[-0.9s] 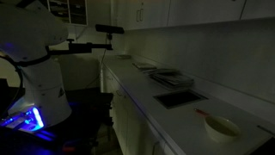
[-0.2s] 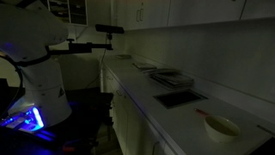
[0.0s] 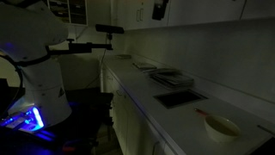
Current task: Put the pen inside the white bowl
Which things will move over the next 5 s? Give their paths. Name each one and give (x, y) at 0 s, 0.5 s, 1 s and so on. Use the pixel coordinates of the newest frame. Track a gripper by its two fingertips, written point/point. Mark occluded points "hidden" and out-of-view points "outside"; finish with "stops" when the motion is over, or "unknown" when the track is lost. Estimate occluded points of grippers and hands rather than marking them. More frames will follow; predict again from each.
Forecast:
red pen: (206, 114) (206, 114) (206, 114) (206, 114) (206, 114) (206, 114) (206, 114) (206, 114) (207, 115) (216, 112) (229, 111)
gripper: (158, 21)/(161, 19) (179, 72)/(185, 65) (182, 82)/(188, 75) (183, 82)/(189, 75) (184, 88)/(190, 81) (191, 100)/(196, 93) (198, 108)/(203, 101) (200, 112)/(204, 106) (201, 114)/(202, 111) (205, 112)/(206, 111) (222, 107)/(222, 106)

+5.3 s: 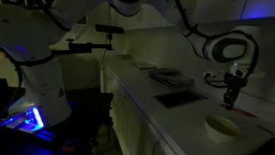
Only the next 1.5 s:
red pen: (238, 111) (238, 118) (233, 121) (231, 125)
gripper: (229, 110)/(230, 108) (229, 116)/(230, 115) (223, 119)/(225, 117) (220, 123)/(222, 122)

